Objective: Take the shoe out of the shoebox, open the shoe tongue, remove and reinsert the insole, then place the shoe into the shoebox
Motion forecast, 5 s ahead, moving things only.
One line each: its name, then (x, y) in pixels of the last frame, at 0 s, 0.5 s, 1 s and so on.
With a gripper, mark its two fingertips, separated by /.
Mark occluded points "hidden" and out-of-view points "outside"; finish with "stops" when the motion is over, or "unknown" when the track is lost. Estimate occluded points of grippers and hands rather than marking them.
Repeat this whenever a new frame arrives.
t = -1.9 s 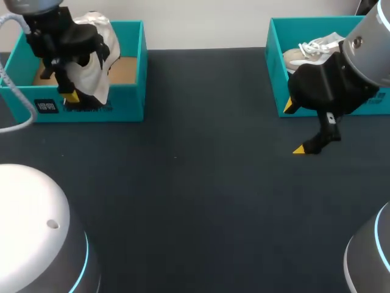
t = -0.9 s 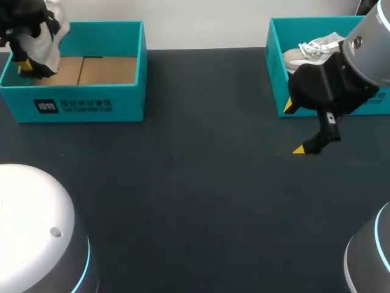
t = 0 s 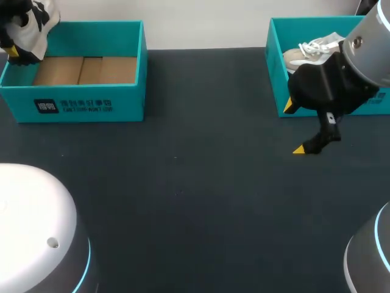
white sneaker with navy logo: (32, 28) (40, 27) (42, 24) (49, 34) (53, 41) (53, 38) (63, 50) (71, 63) (73, 72) (73, 81) (73, 83)
robot's left gripper: (18, 55)/(16, 58) (20, 53)/(16, 56) (2, 44)/outside outside outside (2, 41)/outside (16, 54)/(10, 53) (24, 68)/(19, 67) (27, 79)/(22, 78) (27, 89)/(21, 88) (28, 97)/(23, 96)

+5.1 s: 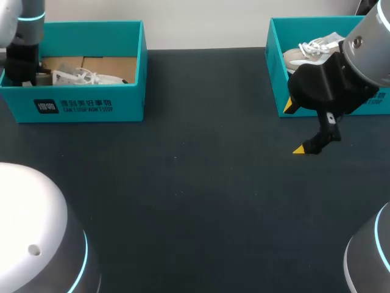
robot's left gripper: (29, 98)/(23, 97) (35, 99)/(22, 97) (34, 90)/(20, 88) (28, 76)/(12, 75) (14, 75)/outside (14, 76)/outside stops
robot's right gripper: (296, 155)/(288, 119) (296, 155)/(288, 119) (296, 155)/(288, 119) (296, 155)/(288, 119) (310, 121)/(315, 88) (309, 103)/(332, 76) (309, 95)/(340, 74) (320, 65)/(356, 53) (327, 37)/(361, 28) (338, 26)/(370, 20) (338, 25)/(369, 20)

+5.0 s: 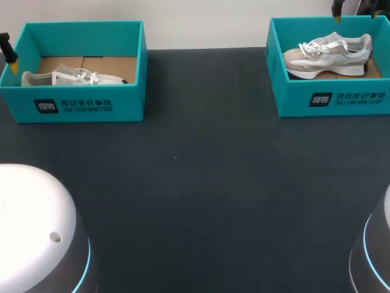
beige and white sneaker: (329, 57) (329, 57) (329, 57) (329, 57) (329, 57) (329, 57) (332, 54) (334, 43) (334, 25) (333, 7) (315, 23)
robot's right gripper: (338, 25)/(369, 20) (353, 23)/(384, 22) (352, 38)/(381, 37) (357, 45)/(377, 44) (356, 50)/(374, 49) (359, 56)/(371, 54) (368, 53)/(371, 52) (382, 37)/(385, 37) (387, 14)/outside outside (381, 8)/(385, 7)

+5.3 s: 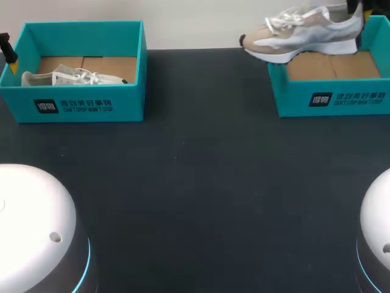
beige and white sneaker: (305, 33) (276, 59) (246, 84) (222, 109) (216, 129) (209, 152) (203, 175) (200, 191) (191, 199) (187, 200) (187, 200)
robot's right gripper: (358, 25)/(362, 24) (329, 51)/(333, 51) (301, 80)/(305, 79) (284, 86)/(288, 85) (283, 98)/(287, 97) (271, 135)/(275, 135) (262, 161)/(266, 161) (256, 176)/(259, 176) (242, 179)/(246, 178) (235, 182)/(243, 180) (214, 173)/(247, 165)

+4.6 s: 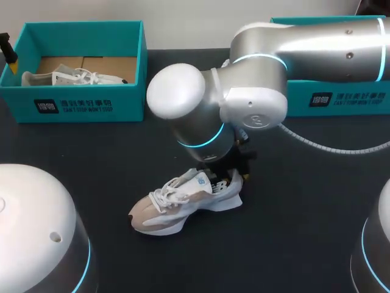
robot's right gripper: (231, 181)/(243, 179) (212, 168)/(246, 161) (218, 172)/(252, 155) (219, 164)/(245, 139) (224, 175)/(236, 142) (242, 178)/(235, 144) (244, 180)/(235, 147) (270, 187)/(263, 155) (285, 196)/(280, 164) (286, 199)/(282, 168) (284, 197)/(281, 167)

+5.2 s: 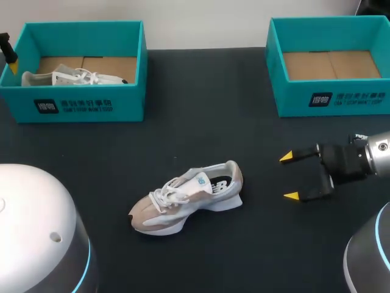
beige and white sneaker: (187, 200) (187, 200) (187, 200) (187, 200) (187, 200) (186, 199) (196, 191) (202, 188) (205, 187) stops
robot's right gripper: (285, 197)/(281, 167) (268, 193)/(262, 164) (253, 194)/(244, 167) (239, 201)/(230, 175) (229, 206)/(218, 179) (223, 207)/(214, 181) (233, 203)/(227, 177) (239, 205)/(237, 178) (242, 206)/(241, 179) stops

